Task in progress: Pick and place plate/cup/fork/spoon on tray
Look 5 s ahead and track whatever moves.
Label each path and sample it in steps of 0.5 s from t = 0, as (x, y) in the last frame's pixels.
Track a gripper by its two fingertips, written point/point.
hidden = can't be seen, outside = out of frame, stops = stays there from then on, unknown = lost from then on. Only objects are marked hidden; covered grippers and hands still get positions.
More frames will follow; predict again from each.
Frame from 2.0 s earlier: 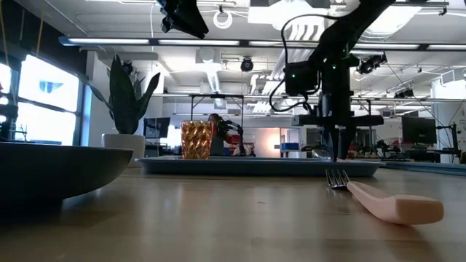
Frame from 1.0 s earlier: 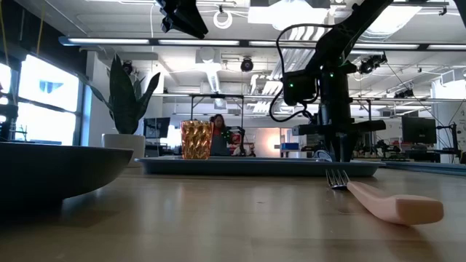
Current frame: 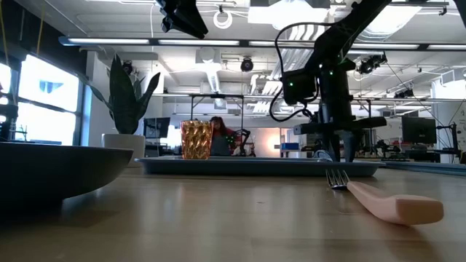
robot's left gripper: (203, 38)/(206, 34) (202, 39)/(205, 35) (180, 34)/(182, 30) (141, 17)/(142, 10) (120, 2)/outside outside (110, 7)/outside (111, 15)/(102, 5) (72, 69)/(59, 64) (54, 105)/(35, 101) (38, 136)/(16, 134)
robot's right gripper: (337, 168)/(346, 167) (322, 155)/(330, 154) (288, 109)/(296, 109) (269, 66)/(276, 69) (279, 27)/(285, 30) (283, 4)/(288, 8) outside/(291, 3) stops

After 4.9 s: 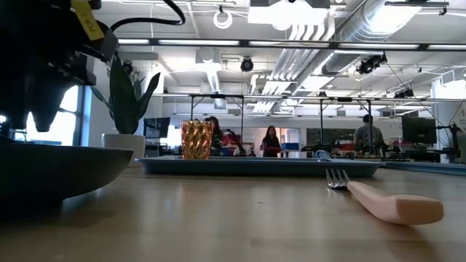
black plate: (44, 172) (44, 172) (42, 171) (48, 170) (79, 171) (161, 151) (241, 113) (257, 112) (254, 127) (255, 143) (254, 152)
robot's left gripper: (41, 130)/(20, 128) (26, 157)/(5, 159) (22, 169)/(3, 171) (13, 174)/(10, 174) (38, 164)/(38, 164) (121, 127)/(121, 127) (174, 118)/(174, 118) (198, 118)/(198, 118) (202, 133)/(202, 133) (200, 153)/(200, 153) (197, 154)/(197, 154)

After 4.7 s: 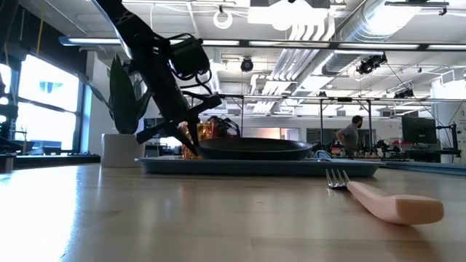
robot's left gripper: (198, 154)/(198, 154) (197, 155)/(197, 155) (194, 157)/(196, 156) (194, 157)/(197, 156) (196, 155)/(198, 154) (196, 154)/(203, 150) (197, 148)/(204, 143) (199, 125)/(206, 120) (204, 66)/(207, 59) outside outside
robot's right gripper: outside/(290, 2) outside/(290, 2) outside/(290, 2) outside/(290, 2) outside/(290, 2) outside/(290, 2) outside/(290, 2) outside outside outside outside

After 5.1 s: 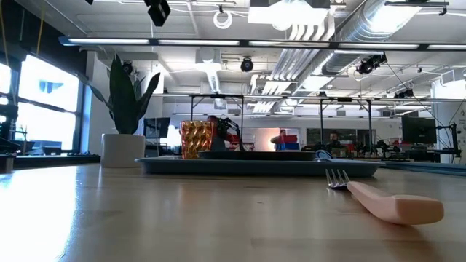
fork with peach handle: (387, 202) (387, 202) (387, 202) (387, 202) (387, 202) (386, 202) (377, 196) (352, 175) (326, 148) (319, 125) (315, 111)
robot's right gripper: outside (302, 24)/(323, 26) (319, 71)/(361, 68) (336, 113)/(387, 107) (353, 196)/(414, 192) (358, 228)/(401, 227) (375, 218)/(391, 217) (337, 178)/(349, 178) (312, 164)/(323, 164) (303, 139)/(313, 140) (307, 118)/(316, 118)

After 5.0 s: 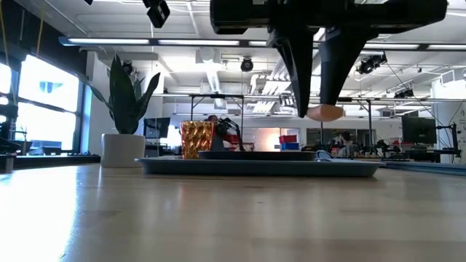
fork with peach handle: (315, 111) (286, 84) (268, 90) (274, 95) (279, 100) (327, 96) (333, 113) (331, 134) (333, 149) (333, 159) (333, 160)
robot's left gripper: outside outside outside outside outside outside (191, 11)/(190, 5) (191, 14)/(190, 9) stops
robot's right gripper: (307, 118)/(316, 118) (285, 90)/(291, 90) (272, 96)/(276, 95) (271, 101)/(275, 100) (274, 105)/(278, 104) (333, 98)/(337, 97) (329, 119)/(333, 119) (328, 138)/(333, 138) (330, 153)/(334, 153) (329, 165)/(333, 164) (330, 165)/(334, 165)

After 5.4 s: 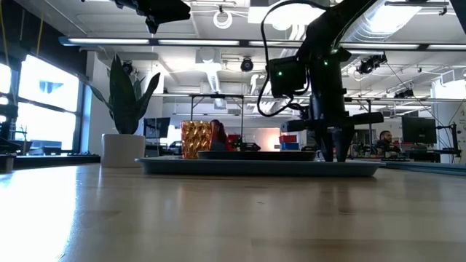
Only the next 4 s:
robot's left gripper: (191, 17)/(191, 12) (191, 17)/(191, 12) (191, 17)/(191, 12) (191, 17)/(191, 12) (191, 17)/(191, 12) (191, 17)/(191, 12) (191, 17)/(191, 12) outside outside
robot's right gripper: (331, 169)/(335, 168) (331, 169)/(336, 169) (331, 169)/(336, 169) (330, 169)/(337, 169) (329, 169)/(338, 169) (328, 170)/(340, 169) (328, 156)/(340, 155) (294, 97)/(305, 97) (258, 30)/(268, 34)

